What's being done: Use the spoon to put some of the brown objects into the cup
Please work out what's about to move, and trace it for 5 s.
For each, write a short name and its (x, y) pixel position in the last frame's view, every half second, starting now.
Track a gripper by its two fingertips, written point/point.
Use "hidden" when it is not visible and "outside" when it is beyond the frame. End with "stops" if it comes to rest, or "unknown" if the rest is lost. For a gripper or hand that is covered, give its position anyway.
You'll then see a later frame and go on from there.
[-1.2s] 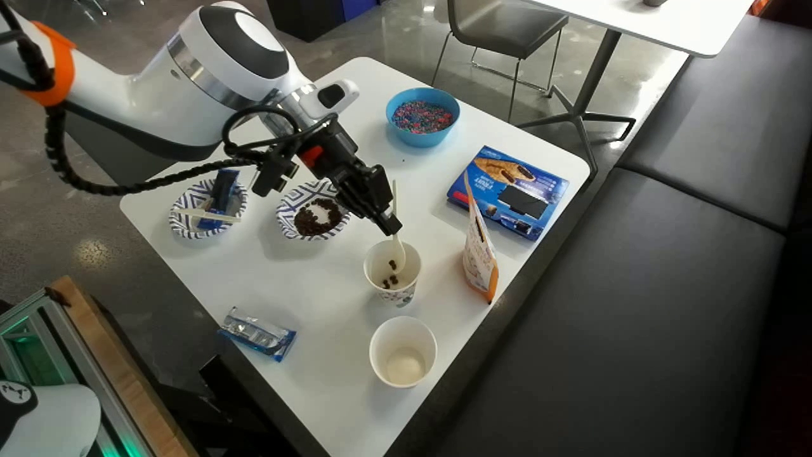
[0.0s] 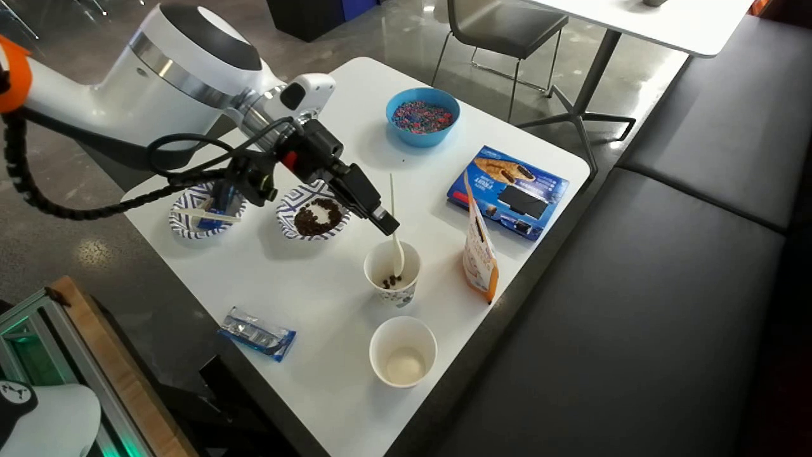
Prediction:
cream plastic spoon: (396, 234) (371, 190) (325, 106) (287, 77) (266, 83) (251, 94) (257, 90) (271, 93) (292, 117) (303, 139) (308, 146)
gripper: (396, 227)/(394, 228) (372, 186)/(371, 189) (325, 91)/(324, 100) (282, 61)/(281, 71) (254, 68)/(252, 77) (247, 87)/(246, 94) (249, 80)/(248, 87) (271, 85)/(270, 91) (293, 114)/(292, 119) (304, 135)/(303, 139) (309, 144)/(308, 147)

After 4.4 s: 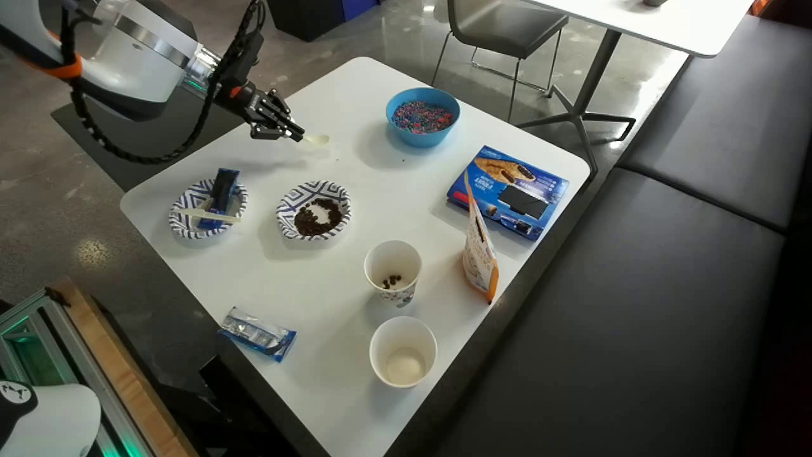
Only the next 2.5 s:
cream plastic spoon: (302, 137) (307, 145) (313, 153) stops
gripper: (302, 132)/(301, 137) (309, 142)/(307, 146) (313, 146)/(312, 150) (308, 140)/(303, 154) (272, 139)/(261, 162) (246, 149)/(235, 180)

